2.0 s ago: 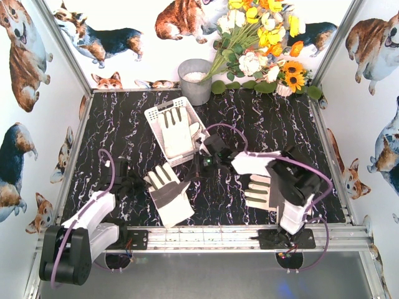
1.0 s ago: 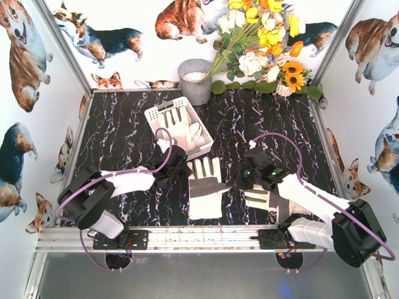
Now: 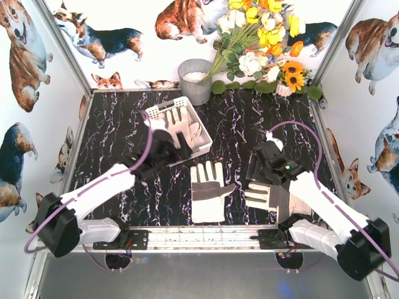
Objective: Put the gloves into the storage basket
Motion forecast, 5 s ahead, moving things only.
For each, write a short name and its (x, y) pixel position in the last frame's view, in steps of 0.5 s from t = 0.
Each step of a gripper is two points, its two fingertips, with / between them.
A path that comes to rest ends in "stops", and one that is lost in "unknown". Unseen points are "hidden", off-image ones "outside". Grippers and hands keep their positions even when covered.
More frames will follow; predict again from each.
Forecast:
cream and grey work glove: (278, 196) (278, 196) (277, 195) (272, 187) (260, 166) (251, 158) (249, 156) (238, 150) (231, 145) (226, 141) (221, 140)
left gripper: (189, 156)/(181, 132) (145, 142)/(140, 123) (140, 147)/(136, 128) (161, 151)/(157, 134) (218, 163)/(221, 154) (235, 162)/(238, 157) (239, 156)/(240, 154) (236, 149)/(236, 147) (230, 144)/(230, 142) (224, 139)/(224, 137) (220, 136)/(221, 134)
right gripper: (247, 179)/(257, 183) (248, 187)/(266, 190) (247, 184)/(261, 185) (249, 172)/(257, 174) (251, 153)/(254, 155) (247, 145)/(249, 148) (245, 143)/(248, 146) (242, 148)/(249, 151) (235, 149)/(244, 157) (228, 150)/(238, 163) (228, 152)/(234, 166)

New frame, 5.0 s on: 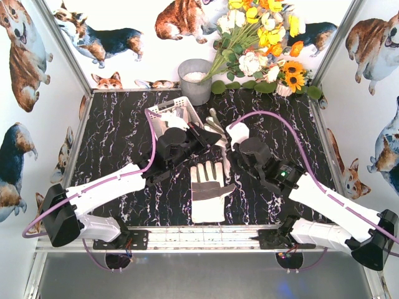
cream and grey work glove: (220, 140) (231, 142) (223, 164) (212, 168) (211, 172) (209, 182) (207, 191) (207, 192) stops
left gripper: (221, 137)/(221, 135) (216, 128)/(221, 119) (200, 151)/(204, 146) (203, 162)/(207, 158) (201, 159)/(202, 158) (197, 172)/(197, 170) (193, 182)/(193, 180) stops
right gripper: (228, 152)/(234, 167) (236, 156)/(238, 160) (224, 171)/(225, 173) (218, 174)/(220, 176) (219, 176)/(221, 177) (217, 186)/(219, 187) (216, 194)/(217, 195) (215, 195)/(217, 196) stops

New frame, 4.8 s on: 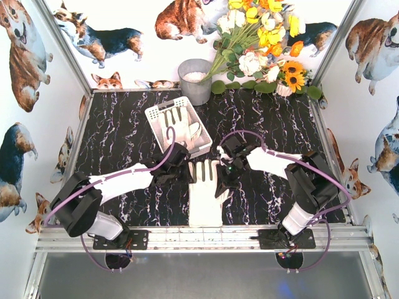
cream and grey work glove: (208, 192) (207, 195) (209, 198) (210, 199) (213, 198) (214, 197) (214, 197) (213, 198) (215, 195) (218, 185) (215, 175)
cream and grey work glove: (206, 194) (206, 196) (208, 199) (209, 199) (213, 198) (214, 198) (214, 198) (213, 199) (214, 195) (216, 185) (214, 175)
left gripper: (193, 183)/(193, 181) (191, 186)/(191, 184) (193, 186)/(194, 182) (199, 194)/(201, 192) (203, 195)/(205, 194) (204, 195)/(205, 194) (204, 195)/(205, 194) (204, 195)/(206, 194) (206, 191)/(207, 190) (206, 183)/(207, 181) (207, 179)/(209, 177)
right gripper: (216, 197)/(217, 197) (214, 199)/(215, 200) (217, 204)/(218, 203) (218, 204)/(220, 204) (221, 190)/(229, 188) (224, 197)/(231, 195) (222, 200)/(228, 199) (220, 201)/(222, 202) (221, 199)/(223, 199) (224, 189)/(225, 190) (223, 180)/(225, 182)

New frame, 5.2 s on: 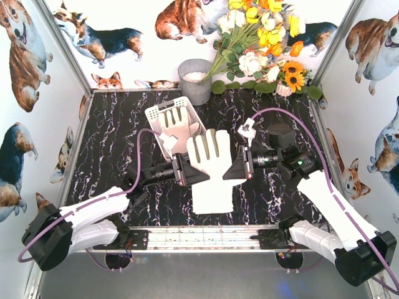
cream and grey work glove: (213, 173) (201, 155) (189, 137) (182, 127) (178, 124) (178, 127) (178, 129) stops
cream and grey work glove: (212, 172) (200, 154) (189, 137) (181, 126) (177, 124) (177, 127) (178, 128) (179, 128) stops
left gripper: (209, 179)/(210, 177) (196, 160)/(198, 159) (184, 142)/(185, 140) (175, 131)/(176, 129) (170, 128)/(172, 126) (171, 132)/(173, 131) (171, 134)/(172, 133) (173, 133)/(175, 132) (175, 132)/(178, 130) (175, 133)/(178, 132) (175, 134)/(178, 133)
right gripper: (223, 178)/(224, 179) (211, 159)/(212, 161) (199, 140)/(200, 142) (190, 130)/(191, 131) (185, 127)/(186, 128) (185, 131)/(186, 132) (184, 133)/(185, 134) (187, 133)/(189, 133) (189, 132)/(192, 131) (191, 127)/(195, 127) (192, 123)/(198, 122)

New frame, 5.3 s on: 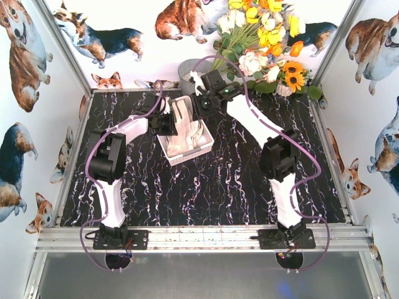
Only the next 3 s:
left gripper: (175, 135)/(178, 135) (175, 135)/(178, 135) (176, 135)/(179, 134) (155, 137)/(151, 125) (117, 150)/(123, 134) (95, 156)/(122, 149) (103, 146)/(133, 145)
right gripper: (193, 120)/(199, 120) (193, 129)/(198, 128) (191, 129)/(197, 128) (217, 125)/(219, 138) (249, 130)/(262, 143) (265, 143)/(294, 143) (263, 147)/(293, 148)

